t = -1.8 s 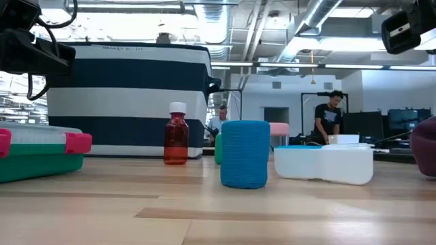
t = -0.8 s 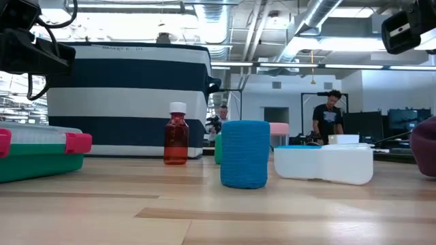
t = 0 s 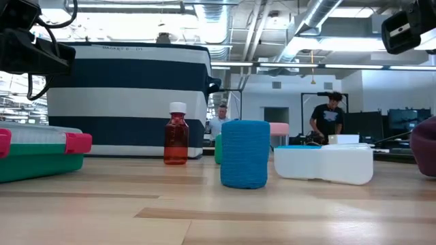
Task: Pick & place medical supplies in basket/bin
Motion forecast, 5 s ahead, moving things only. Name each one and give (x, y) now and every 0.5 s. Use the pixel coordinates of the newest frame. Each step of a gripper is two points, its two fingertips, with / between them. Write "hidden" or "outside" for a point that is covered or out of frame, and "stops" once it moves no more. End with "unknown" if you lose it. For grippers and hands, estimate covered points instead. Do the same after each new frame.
robot's left gripper: (66, 68)/(66, 68) (66, 68)/(66, 68) (75, 72)/(75, 72) (73, 70)/(73, 70) outside outside outside outside outside outside outside

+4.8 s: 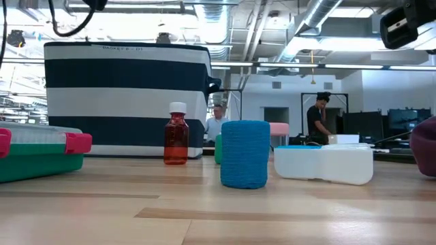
robot's right gripper: outside outside (351, 14)/(348, 28) (349, 16)/(348, 30) (328, 27)/(328, 34) (282, 100)/(285, 99) (279, 140)/(285, 138) (275, 143)/(284, 142) (273, 159)/(282, 157) (269, 157)/(278, 155) (271, 150)/(272, 149)

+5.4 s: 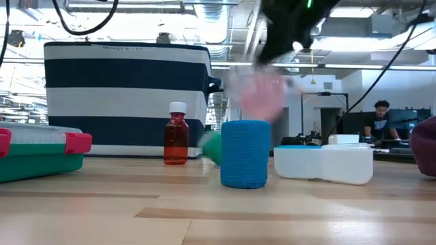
clear specimen cup with pink lid: (255, 93) hidden (200, 27) hidden hidden hidden hidden hidden hidden hidden hidden
green bandage roll: (219, 148) (159, 147) (122, 147) (112, 148) stops
robot's left gripper: outside outside outside outside outside outside outside outside outside (149, 36)/(153, 29) (122, 126)/(127, 126)
robot's right gripper: (256, 63)/(257, 63) outside outside (173, 29)/(173, 29) (163, 76)/(165, 77) (163, 79)/(168, 80) (160, 40)/(166, 43) outside outside outside outside

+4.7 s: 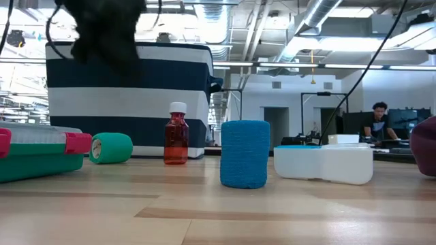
green bandage roll: (111, 148) (111, 148) (111, 148) (111, 147) (133, 148) (123, 148) (114, 148) (110, 148) (111, 148) (112, 148) (115, 149)
robot's left gripper: (135, 86)/(140, 83) (116, 139)/(120, 141) (119, 136)/(123, 137) (102, 121)/(105, 123) (115, 123)/(118, 124) (121, 131)/(124, 131) (134, 128)/(137, 130) (136, 128)/(135, 130) (134, 133)/(136, 134) (121, 134)/(125, 139) (108, 131)/(118, 135)

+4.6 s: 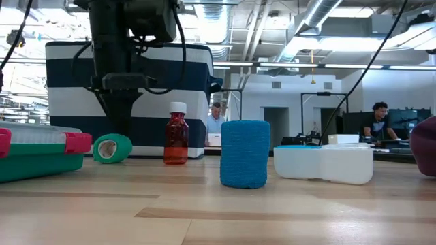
green bandage roll: (112, 148) (116, 149) (122, 149) (134, 148) (135, 148) (120, 148) (125, 142) (142, 83) (155, 13) (148, 33) hidden
robot's left gripper: (117, 130)/(122, 135) (106, 134)/(117, 139) (115, 143)/(122, 145) (143, 118)/(143, 118) (130, 119)/(134, 119) (113, 141)/(125, 144) (115, 158)/(127, 160) (153, 109)/(157, 107) outside (142, 55)/(148, 56) (136, 96)/(145, 98)

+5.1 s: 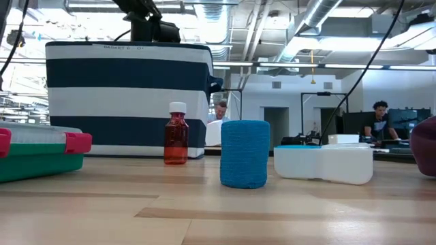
blue bandage roll: (245, 154) (245, 154) (245, 154) (245, 154) (245, 154) (245, 154) (230, 153) (209, 151) (206, 152) stops
robot's left gripper: (134, 96)/(145, 98) (149, 68)/(159, 68) (160, 17)/(170, 12) outside outside stops
robot's right gripper: outside outside outside outside (285, 34)/(261, 49) (269, 76)/(253, 88) (248, 139)/(240, 135) (212, 148)/(214, 143) (208, 142)/(208, 140) (195, 120)/(194, 120) (197, 119)/(197, 119)

